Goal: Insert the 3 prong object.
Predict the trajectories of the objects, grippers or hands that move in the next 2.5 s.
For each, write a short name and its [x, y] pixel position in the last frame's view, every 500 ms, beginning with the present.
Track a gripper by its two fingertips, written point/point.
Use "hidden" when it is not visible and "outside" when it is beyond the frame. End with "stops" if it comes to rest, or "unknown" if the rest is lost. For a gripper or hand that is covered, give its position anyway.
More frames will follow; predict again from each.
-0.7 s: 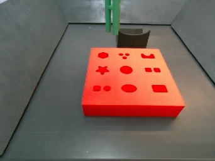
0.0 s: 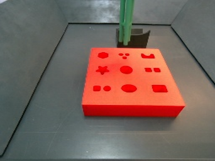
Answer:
green three-prong peg: [127, 11] [127, 19] [129, 22] [127, 26] [127, 28] [126, 36]
gripper: outside [135, 7]/[120, 6] [137, 9]/[123, 7] [136, 16]/[122, 14] [135, 17]/[121, 15] [133, 26]/[120, 25]

